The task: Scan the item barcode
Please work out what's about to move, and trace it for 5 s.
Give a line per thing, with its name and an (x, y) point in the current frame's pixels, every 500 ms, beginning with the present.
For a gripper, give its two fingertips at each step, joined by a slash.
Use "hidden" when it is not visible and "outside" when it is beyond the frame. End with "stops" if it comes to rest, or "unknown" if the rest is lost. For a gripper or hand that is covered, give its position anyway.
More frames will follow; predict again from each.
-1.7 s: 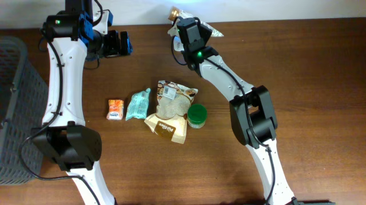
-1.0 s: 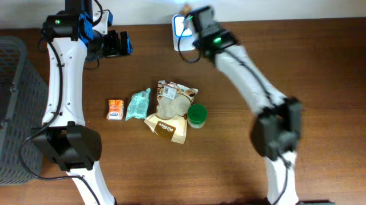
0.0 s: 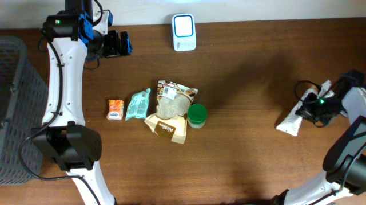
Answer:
white tube with gold cap: (301, 112) (301, 115) (302, 117) (304, 120) stops
jar with green lid: (197, 116) (197, 116) (197, 116) (197, 116) (196, 117) (198, 117) (204, 115) (210, 114) stops
robot's right gripper: (296, 113)/(296, 113) (291, 116)/(298, 122) (277, 91)/(290, 96) (181, 101)/(207, 95) (184, 112)/(206, 111) (191, 116)/(206, 115) (200, 113)/(207, 100) (209, 108)/(219, 86) (201, 98)/(228, 95) (206, 99)/(234, 96) (207, 98)/(234, 96)

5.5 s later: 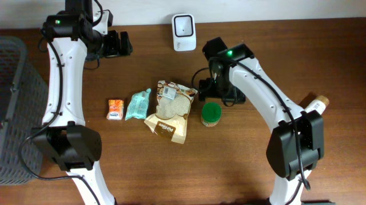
jar with green lid: (211, 114) (209, 115) (209, 115) (211, 115) (213, 114) (212, 111) (212, 108) (213, 106) (224, 105) stops
robot's right gripper: (204, 100)/(231, 102) (196, 114)/(219, 116) (198, 117)/(220, 116) (203, 119)/(221, 115) (199, 112)/(222, 107) (204, 111)/(219, 104) (214, 113)/(213, 98) (215, 104)/(226, 95) (213, 106)/(235, 96) (212, 93)/(236, 90) (211, 102)/(234, 101)

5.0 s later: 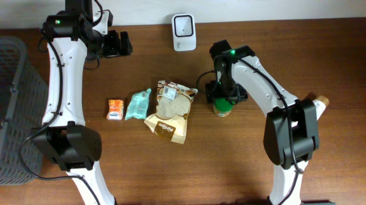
jar with green lid: (224, 105) (202, 98) (181, 91) (184, 72) hidden (188, 13) (190, 12) hidden hidden (285, 99) (286, 99)
robot's right gripper: (211, 102)/(234, 101) (216, 104)/(231, 103) (179, 88)/(188, 87) (189, 70)/(191, 72) (182, 31)/(194, 23) (189, 17)/(193, 7) (184, 23)/(188, 13) (209, 43)/(221, 35) (255, 85)/(267, 87) (274, 93)/(297, 103) (250, 67)/(276, 76)

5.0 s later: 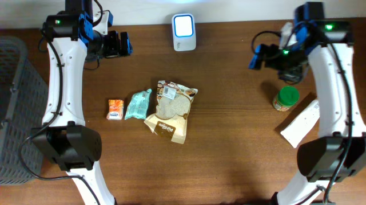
beige and brown food pouch: (172, 112) (172, 112) (172, 112) (172, 112) (172, 112) (171, 112) (169, 114) (164, 117) (157, 119) (176, 115) (193, 111)
teal packet: (138, 105) (138, 105) (138, 105) (138, 105) (138, 105) (138, 105) (137, 106) (135, 107) (128, 109) stops
robot's left gripper: (103, 55)/(131, 49) (103, 55)/(131, 49) (103, 55)/(131, 49) (103, 55)/(131, 49) (104, 55)/(132, 49) (159, 82)/(159, 82) (159, 113)/(159, 113) (157, 115)/(157, 115) (156, 111)/(156, 111) (156, 85)/(156, 85) (190, 107)/(190, 107)
robot's right gripper: (250, 67)/(276, 76) (221, 88)/(242, 96) (207, 88)/(228, 94) (199, 87)/(220, 93) (179, 100)/(196, 105) (177, 99)/(193, 105) (176, 99)/(191, 105) (165, 108)/(173, 111) (158, 115)/(160, 115) (190, 105)/(190, 105) (191, 105)/(200, 106)

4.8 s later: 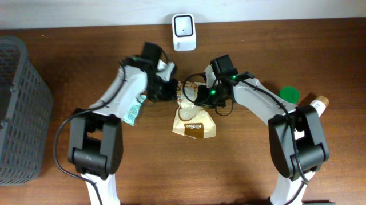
beige and brown food pouch: (193, 110) (193, 113) (188, 112) (187, 112) (202, 110) (208, 104) (204, 96) (200, 88) (195, 90) (190, 101) (186, 106)
robot's left gripper: (178, 95)/(178, 95) (189, 108)/(189, 108) (188, 108)/(188, 108) (174, 96)/(174, 96) (126, 76)/(151, 69) (116, 76)/(143, 69) (105, 74)/(133, 68) stops
robot's right gripper: (196, 103)/(196, 103) (197, 109)/(208, 113) (185, 110)/(191, 114) (187, 111)/(187, 111) (201, 109)/(201, 109) (206, 109)/(206, 109) (211, 103)/(211, 103) (213, 79)/(213, 79) (190, 75)/(191, 75) (193, 89)/(194, 89) (195, 106)/(204, 108)

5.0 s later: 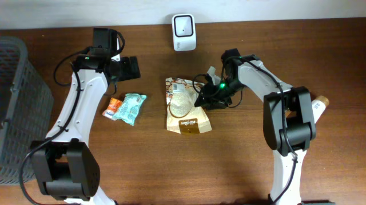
beige and brown food pouch: (186, 106) (182, 108) (182, 108) (183, 111) (185, 114) (200, 92) (211, 62) (207, 38) (204, 28) (202, 32) (241, 57)
robot's left gripper: (106, 74)/(133, 68) (155, 100)/(155, 100) (161, 110)/(161, 110) (174, 120)/(174, 120) (167, 116)/(167, 116) (118, 81)/(141, 73) stops
robot's right gripper: (195, 106)/(204, 108) (184, 112)/(193, 115) (184, 111)/(193, 114) (171, 108)/(179, 110) (176, 112)/(177, 112) (194, 86)/(194, 86) (193, 57)/(193, 57) (204, 14)/(205, 14) (196, 18)/(196, 18) (193, 21)/(193, 21) (236, 46)/(237, 46)

